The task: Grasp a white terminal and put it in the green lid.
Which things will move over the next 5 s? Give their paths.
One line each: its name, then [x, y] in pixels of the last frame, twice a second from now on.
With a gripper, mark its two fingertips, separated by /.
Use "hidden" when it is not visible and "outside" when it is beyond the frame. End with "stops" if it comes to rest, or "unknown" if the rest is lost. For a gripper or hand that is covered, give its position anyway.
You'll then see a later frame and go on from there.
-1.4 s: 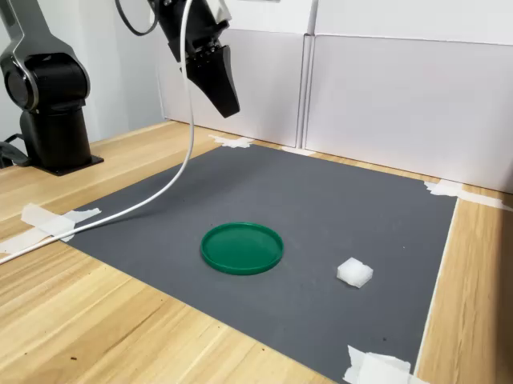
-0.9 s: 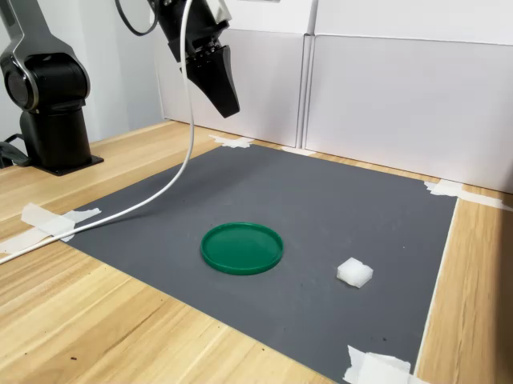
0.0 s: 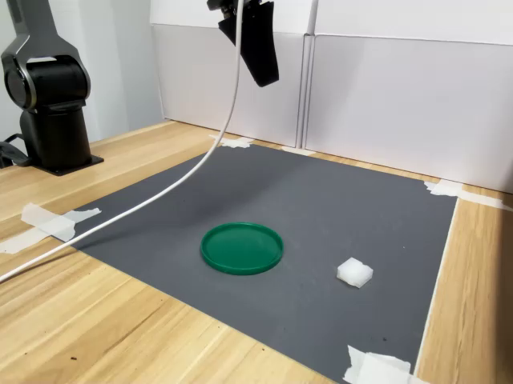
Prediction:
white terminal connector: [354, 273] [354, 273] [354, 273] [354, 273] [354, 273] [354, 273] [354, 273] [356, 269] [348, 256] [299, 236] [249, 217]
black robot gripper: [270, 82]/[266, 82] [293, 115]/[285, 114] [323, 156]/[303, 145] [348, 174]/[322, 156] [359, 214]/[331, 189] [367, 260]/[336, 227] [371, 289]/[340, 253] [370, 287]/[344, 256] [359, 270]/[341, 250] [307, 250]/[295, 234] [255, 230]/[249, 218]

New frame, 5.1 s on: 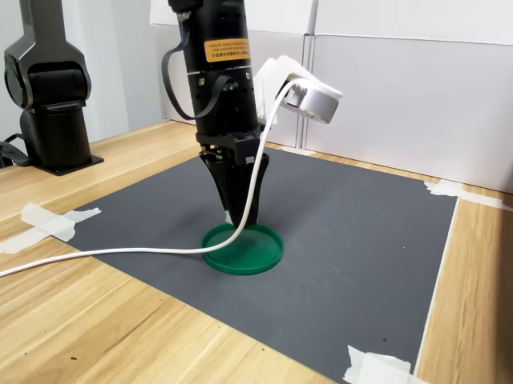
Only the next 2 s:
white terminal connector: [239, 213] [238, 219] [238, 234] stops
black robot gripper: [244, 226]/[240, 214] [243, 230]/[238, 219] [261, 203]/[250, 190] outside outside

